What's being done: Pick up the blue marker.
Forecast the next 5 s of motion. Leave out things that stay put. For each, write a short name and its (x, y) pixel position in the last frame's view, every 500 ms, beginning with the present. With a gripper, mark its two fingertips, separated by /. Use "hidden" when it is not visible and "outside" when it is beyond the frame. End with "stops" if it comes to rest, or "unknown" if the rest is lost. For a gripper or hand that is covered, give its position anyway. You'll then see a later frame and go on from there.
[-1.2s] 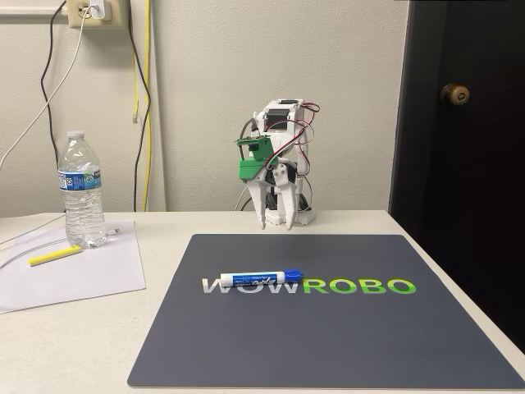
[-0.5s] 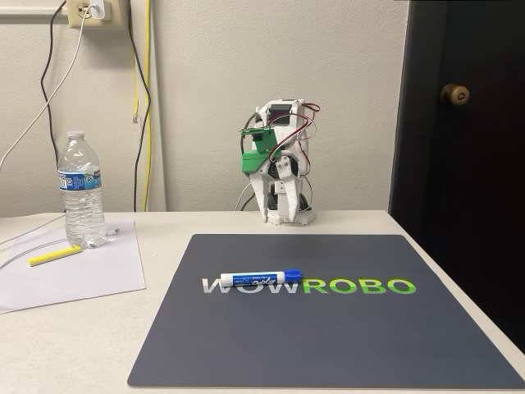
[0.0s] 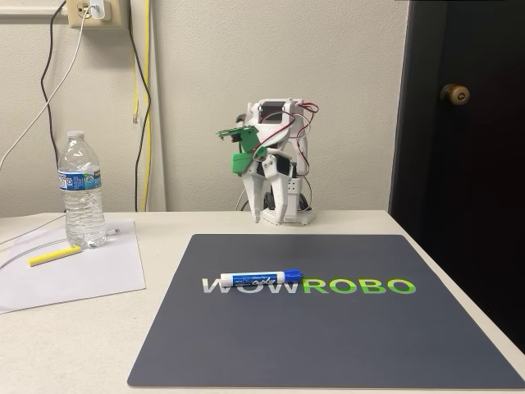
blue marker: (262, 278) (262, 278) (262, 278) (262, 278) (262, 278) (262, 278) (261, 276) (260, 272) (261, 272) (272, 219) (296, 174)
white robot gripper: (257, 222)/(278, 224) (245, 235)/(260, 238) (243, 252)/(254, 257) (248, 263)/(260, 271) (252, 272)/(266, 283) (254, 275)/(263, 286) (255, 275)/(260, 284) (255, 275)/(258, 281) (256, 274)/(258, 280) (268, 220)/(270, 226) (292, 176)/(294, 175)

